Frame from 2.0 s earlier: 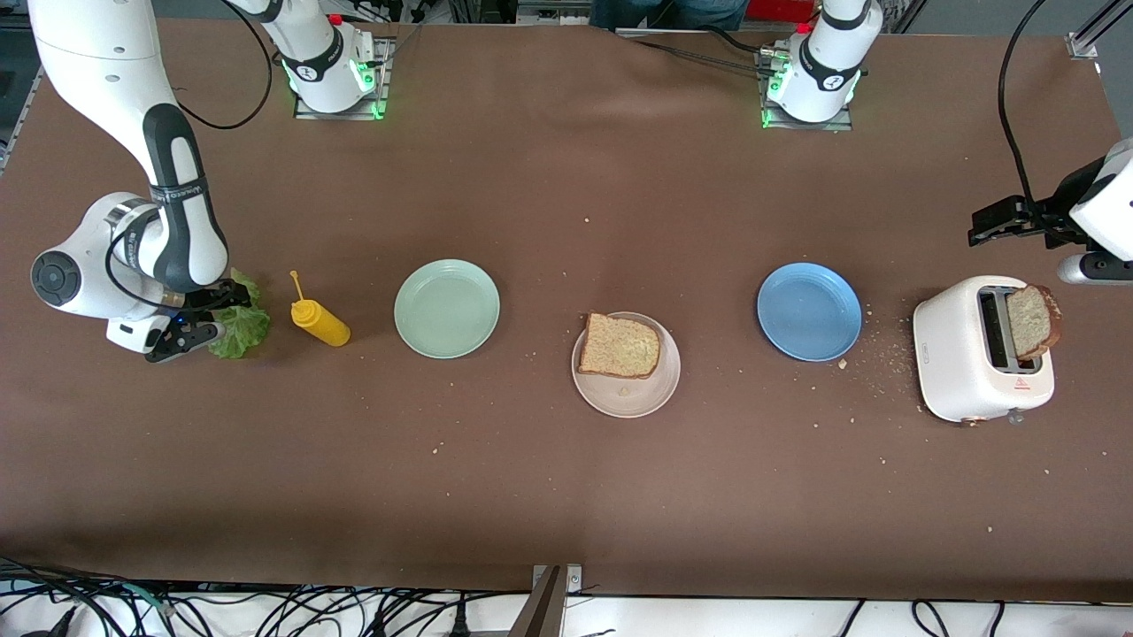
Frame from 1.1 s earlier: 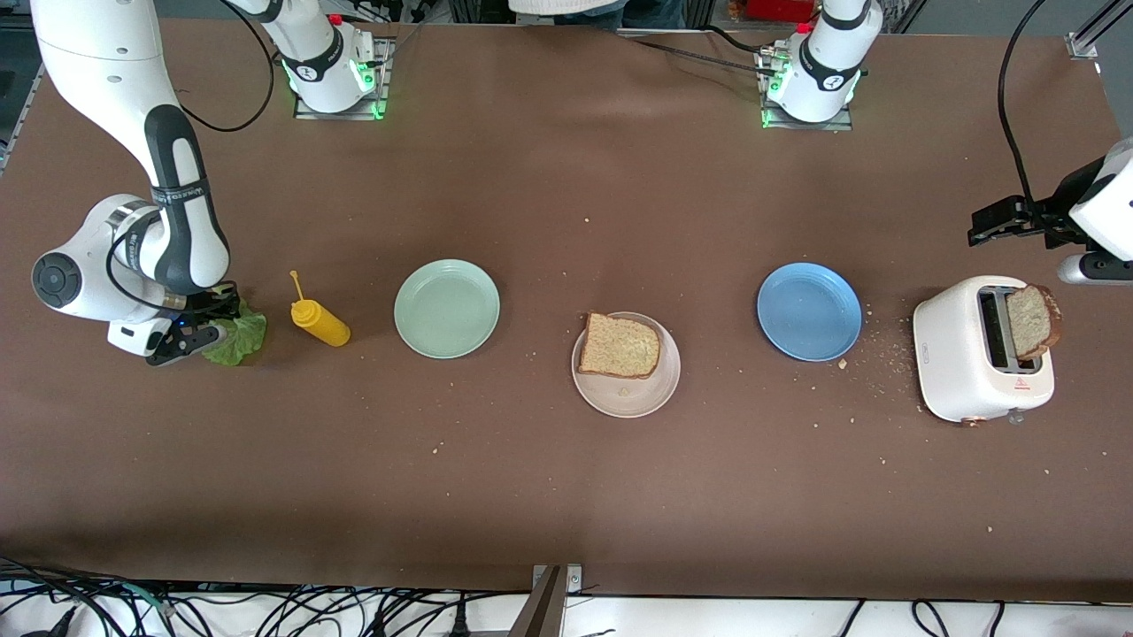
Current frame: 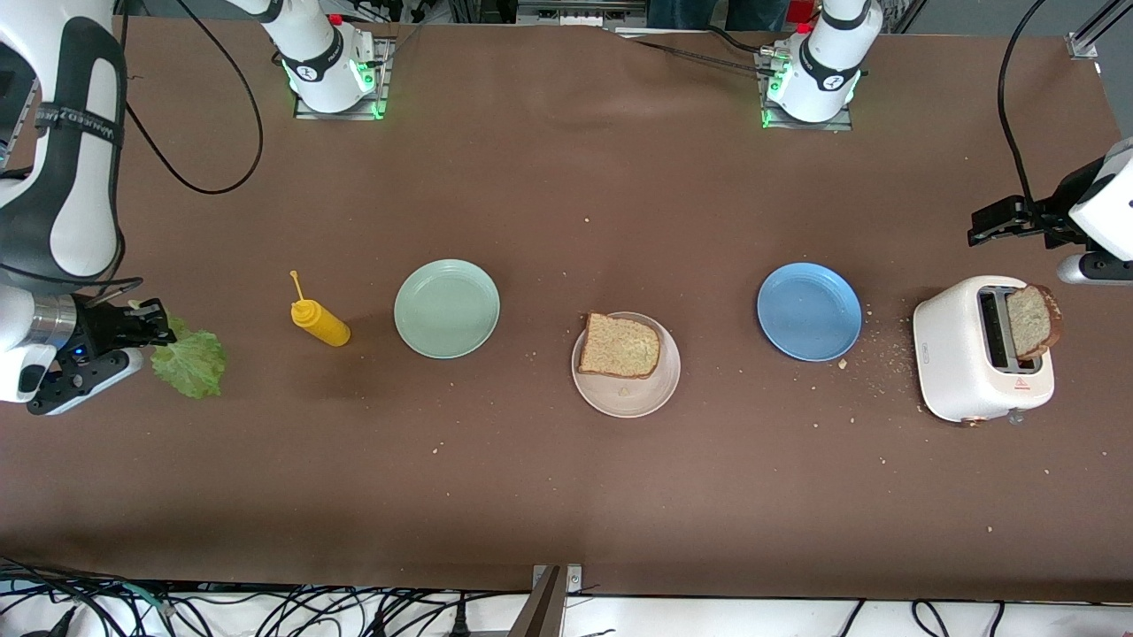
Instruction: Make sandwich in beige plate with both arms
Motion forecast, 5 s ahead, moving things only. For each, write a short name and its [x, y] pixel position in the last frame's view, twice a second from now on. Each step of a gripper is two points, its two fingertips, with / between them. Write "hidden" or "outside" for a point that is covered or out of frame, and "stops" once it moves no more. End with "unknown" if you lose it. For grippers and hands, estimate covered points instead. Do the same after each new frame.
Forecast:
green lettuce leaf: [186, 357] [296, 360] [430, 371] [549, 375] [605, 352] [605, 347] stops
robot's left gripper: [972, 238]/[1043, 241] [972, 238]/[1043, 241] [972, 238]/[1043, 241] [972, 239]/[1043, 241] [971, 239]/[1043, 241] [970, 240]/[1041, 242] [970, 240]/[1041, 242] [969, 241]/[1040, 243] [947, 257]/[1014, 260] [968, 270]/[1034, 275] [1013, 297]/[1073, 304]
robot's right gripper: [167, 338]/[170, 336] [280, 330]/[283, 330] [431, 336]/[434, 337] [559, 356]/[561, 357] [615, 327]/[617, 329] [614, 323]/[618, 324] [601, 318]/[632, 332] [522, 325]/[560, 339] [356, 334]/[406, 340] [204, 352]/[270, 346] [157, 355]/[225, 346]

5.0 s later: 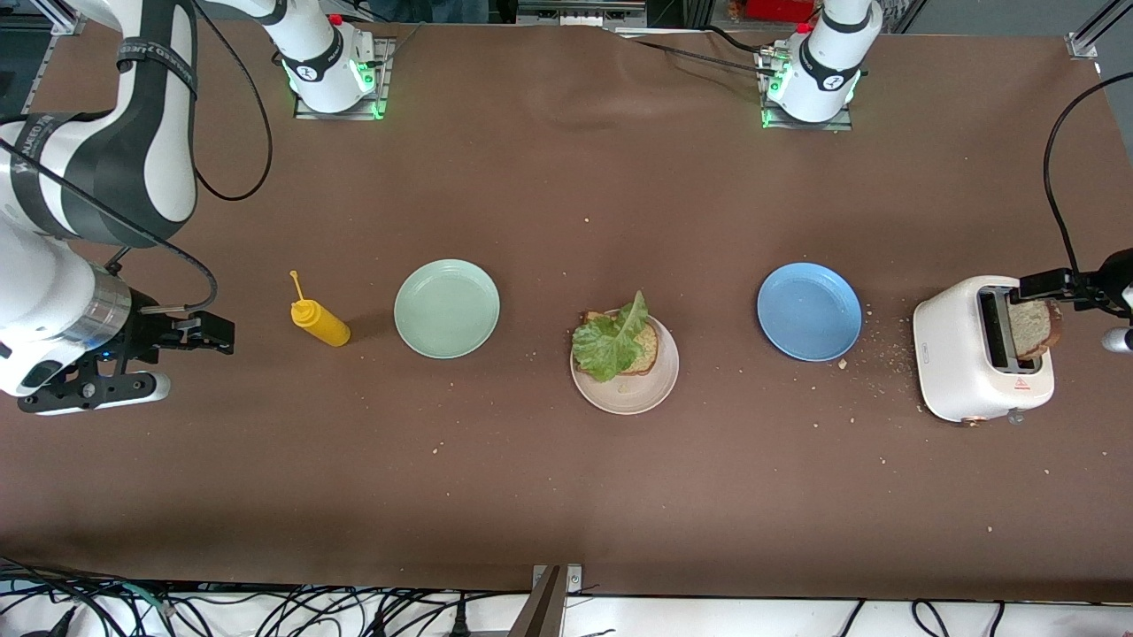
slice of bread: [1030, 322] [1030, 322] [1030, 322] [1036, 323] [1042, 312] [975, 298] [825, 307] [740, 314] [654, 320] [608, 326] [610, 334]
robot's left gripper: [1013, 295]/[1073, 302] [1021, 315]/[1076, 320] [1021, 319]/[1064, 322] [1042, 320]/[1049, 321] [1089, 308]/[1094, 308] [1009, 285]/[1014, 287] [795, 304]/[797, 306] [684, 310]/[686, 312] [632, 323]/[634, 325] [625, 327]/[627, 328] [623, 339]/[632, 343]
robot's right gripper: [158, 355]/[226, 346] [160, 354]/[227, 345] [145, 356]/[208, 348] [121, 339]/[188, 328] [119, 324]/[186, 315] [107, 318]/[173, 311] stops

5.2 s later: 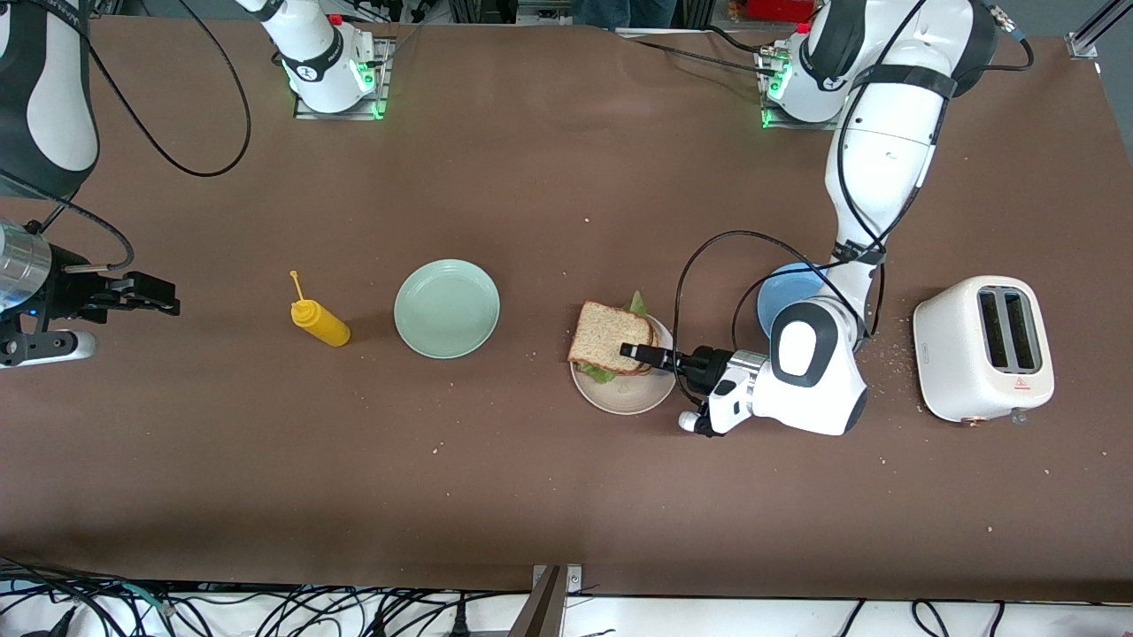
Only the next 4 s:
robot's left gripper: [621, 347]/[638, 353] [642, 353]/[670, 362] [689, 375]/[723, 375] [790, 388]/[835, 388] [905, 370]/[963, 368] [952, 340]/[1019, 337] [962, 289]/[1030, 286] [986, 248]/[1058, 247] [991, 229]/[1065, 229]

